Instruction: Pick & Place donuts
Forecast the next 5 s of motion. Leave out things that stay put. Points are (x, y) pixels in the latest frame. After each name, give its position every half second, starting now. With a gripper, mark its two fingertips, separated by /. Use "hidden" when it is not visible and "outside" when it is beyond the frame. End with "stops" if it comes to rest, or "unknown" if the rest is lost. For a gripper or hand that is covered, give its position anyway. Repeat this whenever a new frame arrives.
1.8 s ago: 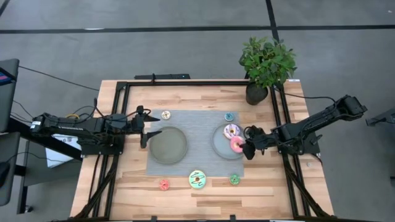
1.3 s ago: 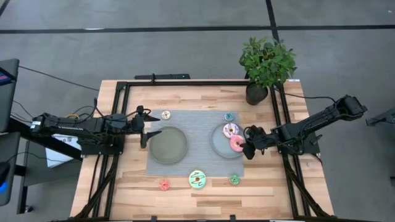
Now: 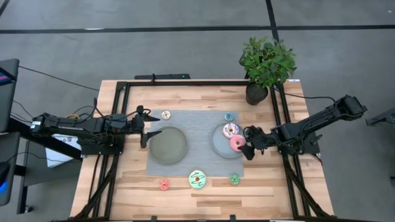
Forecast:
robot's left gripper: (161, 120)/(162, 130) (161, 120)/(162, 130) (161, 120)/(162, 130) (161, 123)/(162, 133) (163, 126)/(162, 137) (167, 132)/(166, 144) (175, 143)/(174, 155) (180, 147)/(178, 159) (181, 147)/(180, 159) (187, 153)/(187, 165) (192, 157)/(194, 168)
robot's right gripper: (238, 148)/(242, 141) (239, 146)/(244, 139) (242, 144)/(247, 136) (240, 141)/(245, 133) (235, 152)/(237, 142) (236, 162)/(235, 151) (239, 163)/(238, 151) (251, 153)/(248, 141) (257, 155)/(253, 143) stops

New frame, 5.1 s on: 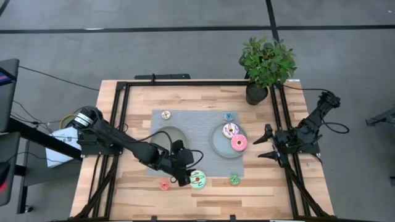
robot's left gripper: (193, 158)/(196, 169) (192, 165)/(196, 175) (192, 165)/(196, 175) (194, 168)/(197, 178) (194, 167)/(197, 178) (194, 169)/(197, 179) (194, 172)/(197, 182) (195, 172)/(197, 180) (198, 172)/(199, 177) (202, 170)/(202, 174) (206, 155)/(206, 160)

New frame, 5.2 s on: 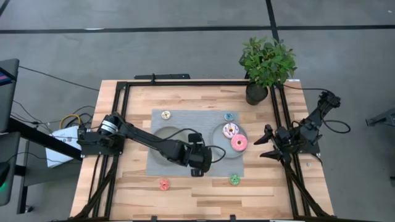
robot's left gripper: (205, 150)/(205, 155) (204, 142)/(204, 147) (202, 139)/(202, 144) (197, 134)/(197, 139) (193, 136)/(194, 140) stops
robot's right gripper: (259, 155)/(254, 145) (252, 163)/(247, 152) (239, 167)/(236, 156) (224, 154)/(225, 144) (209, 153)/(211, 142) (204, 152)/(205, 142) (203, 150)/(204, 140) (200, 147)/(201, 138) (197, 146)/(199, 136) (198, 144)/(199, 138) (198, 142)/(198, 140)

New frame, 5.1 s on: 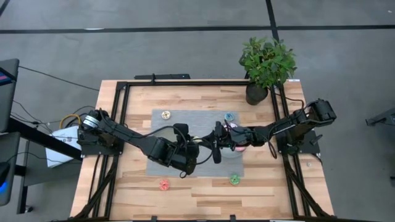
large mint drizzled donut: (194, 143) (194, 142) (194, 140) (198, 139) (211, 140) (218, 141) (221, 142) stops
robot's left gripper: (194, 137)/(194, 142) (194, 134)/(194, 143) (184, 126)/(186, 136) (163, 119)/(169, 127) (146, 118)/(153, 126) (142, 115)/(148, 123) (150, 120)/(155, 129) (153, 121)/(156, 131) stops
robot's right gripper: (198, 142)/(198, 140) (198, 142)/(198, 140) (199, 140)/(199, 138) (203, 139)/(203, 137) (216, 139)/(217, 137) (221, 140)/(222, 138) (223, 141)/(224, 140) (225, 141)/(226, 139) (223, 142)/(225, 141) stops

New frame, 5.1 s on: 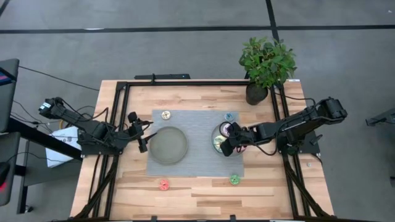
robot's right gripper: (222, 143)/(226, 141) (221, 144)/(227, 140) (221, 144)/(227, 139) (222, 145)/(228, 138) (225, 143)/(230, 136) (226, 147)/(231, 139) (235, 165)/(239, 155) (234, 166)/(237, 156) (233, 172)/(236, 162) (235, 177)/(238, 168) (236, 182)/(241, 174)

